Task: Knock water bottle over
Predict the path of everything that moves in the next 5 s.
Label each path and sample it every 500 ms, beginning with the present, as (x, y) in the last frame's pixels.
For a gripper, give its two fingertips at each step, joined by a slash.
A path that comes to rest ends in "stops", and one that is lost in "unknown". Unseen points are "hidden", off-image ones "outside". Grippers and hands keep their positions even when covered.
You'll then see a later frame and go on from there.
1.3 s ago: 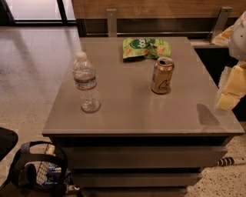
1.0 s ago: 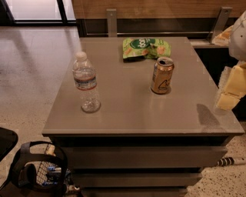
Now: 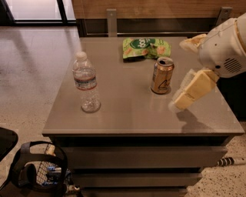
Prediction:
clear plastic water bottle: (86, 83) (86, 83) (86, 83) (86, 83) (86, 83) (85, 83) (82, 84) (82, 81) (75, 65) (71, 49) (80, 46)
robot gripper: (172, 107)/(181, 44) (134, 102)/(153, 46) (103, 97)/(129, 50) (83, 98)/(114, 56) (68, 98)/(104, 57) (65, 91)/(93, 59) (68, 80)/(84, 64) (67, 78)/(81, 62) (56, 63)/(70, 44) (48, 49)/(61, 27) (56, 47)/(65, 28)

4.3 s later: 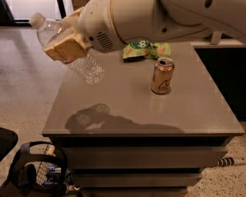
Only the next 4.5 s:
clear plastic water bottle: (68, 50) (77, 47) (94, 53) (116, 63) (115, 80) (99, 97) (86, 108) (78, 114) stops
robot gripper: (45, 49)/(60, 27) (53, 48)/(64, 28) (71, 54)/(78, 37) (93, 65)/(97, 50) (92, 83)/(96, 69) (77, 100)/(82, 86) (64, 114)/(69, 100) (55, 123)/(61, 109) stops

